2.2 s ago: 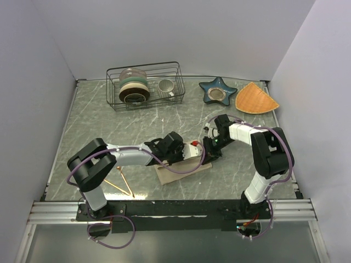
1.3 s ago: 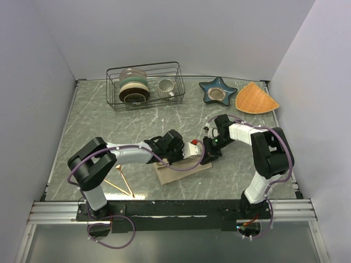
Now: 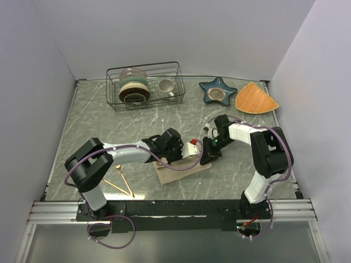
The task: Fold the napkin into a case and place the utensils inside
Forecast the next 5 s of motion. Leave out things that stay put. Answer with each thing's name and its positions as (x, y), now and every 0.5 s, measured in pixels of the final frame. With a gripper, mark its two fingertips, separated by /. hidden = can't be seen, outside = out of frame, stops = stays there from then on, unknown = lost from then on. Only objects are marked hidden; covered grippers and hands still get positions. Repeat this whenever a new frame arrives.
beige cloth napkin: (183, 165) (183, 165) (183, 165) (183, 165) (183, 165) (183, 164) (183, 164) (184, 164) (185, 155) stops
robot's left gripper: (181, 156)/(181, 159) (181, 158)/(181, 158) (182, 158)/(182, 158) (182, 162)/(182, 162) (180, 159)/(181, 165) (154, 140)/(158, 144) (159, 156)/(162, 158) (161, 164)/(162, 165) (164, 147)/(166, 149) stops
robot's right gripper: (201, 163)/(202, 164) (201, 164)/(202, 164) (201, 164)/(202, 164) (194, 149)/(196, 150) (188, 151)/(190, 152) (188, 152)/(190, 152) (188, 152)/(190, 152) (188, 151)/(191, 152) (196, 143)/(199, 144) (174, 137)/(177, 138) (166, 138)/(166, 139)

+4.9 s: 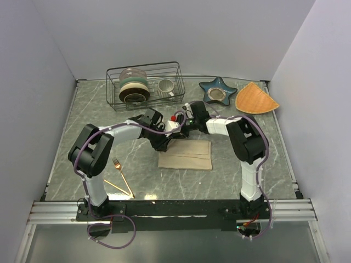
robot's left gripper: (164, 147)/(166, 150) (163, 131)/(166, 134) (165, 152)/(166, 151) (163, 152)/(164, 151) (163, 151)/(164, 151) (163, 148)/(165, 146) (165, 161)/(166, 170) (165, 163)/(164, 168) (166, 164)/(165, 171) (167, 169)/(167, 169) (169, 172)/(169, 172)
robot's right gripper: (166, 137)/(167, 138) (167, 142)/(167, 142) (167, 142)/(167, 142) (173, 136)/(175, 137) (198, 150)/(199, 151) (195, 151)/(197, 152) (183, 153)/(185, 153) (183, 156)/(185, 157) (184, 159)/(185, 159) stops

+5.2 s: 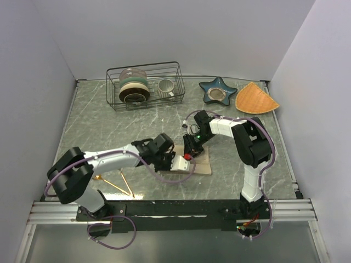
robot's left gripper: (170, 168)/(170, 168) (168, 172)/(167, 178) (171, 171)/(171, 171) (172, 164)/(172, 164) (168, 172)/(167, 178) (169, 170)/(169, 173) (171, 168)/(171, 168) (171, 169)/(170, 173) (175, 170)/(175, 176) (175, 170)/(175, 170) (175, 160)/(175, 160)

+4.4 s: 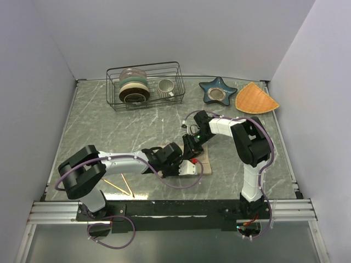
beige cloth napkin: (184, 160) (183, 157) (182, 156) (182, 156) (182, 156) (182, 156) (182, 156) (181, 157) (182, 154) (183, 151) (184, 150)
robot's left gripper: (175, 171)/(175, 171) (175, 161)/(175, 161) (173, 162)/(173, 162) (173, 162)/(173, 162) (173, 162)/(173, 162) (173, 162)/(173, 162) (173, 162)/(173, 162) (171, 156)/(171, 159) (154, 143)/(155, 146) (153, 140)/(156, 150) (164, 144)/(167, 155)
robot's right gripper: (183, 161)/(185, 162) (183, 161)/(185, 162) (185, 159)/(190, 158) (196, 150)/(204, 145) (192, 156)/(197, 140) (184, 161)/(187, 148) (180, 163)/(182, 152) (182, 158)/(182, 158) (184, 157)/(184, 157) (185, 150)/(185, 150) (185, 153)/(185, 153)

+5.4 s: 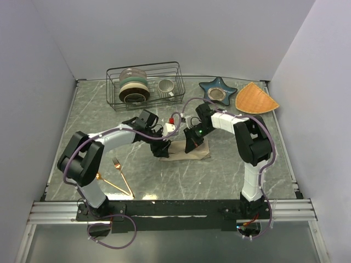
beige cloth napkin: (184, 150) (183, 150) (182, 152) (181, 156) (181, 161) (180, 159) (179, 158) (179, 158) (180, 158) stops
robot's left gripper: (167, 148)/(169, 156) (169, 154)/(169, 154) (168, 157)/(168, 157) (165, 160)/(165, 160) (165, 152)/(165, 152) stops
robot's right gripper: (186, 152)/(186, 152) (185, 150)/(186, 149) (180, 139)/(184, 137) (180, 149)/(182, 148) (181, 153)/(183, 153) (185, 152)/(189, 150) (191, 157)/(196, 155) (197, 160)/(197, 160) (193, 155)/(198, 153) (171, 145)/(177, 142) (165, 150)/(171, 147)

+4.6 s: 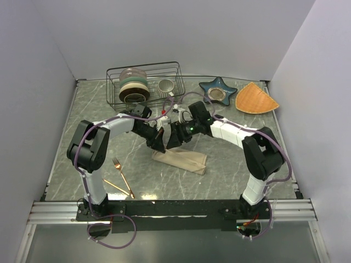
robot's left gripper: (165, 152)/(165, 152) (165, 153)/(165, 153) (164, 155)/(164, 155) (163, 151)/(163, 151) (164, 150)/(164, 150) (163, 150)/(163, 150) (159, 145)/(160, 148) (159, 150)/(159, 150) (160, 150)/(160, 150) (161, 148)/(161, 149) (157, 145)/(159, 148)
robot's right gripper: (167, 147)/(173, 144) (165, 151)/(171, 148) (165, 152)/(169, 149) (170, 157)/(175, 154) (165, 155)/(169, 149) (167, 152)/(167, 152) (168, 153)/(168, 153) (169, 152)/(169, 152) (163, 151)/(166, 148) (164, 151)/(164, 151) (166, 154)/(166, 154)

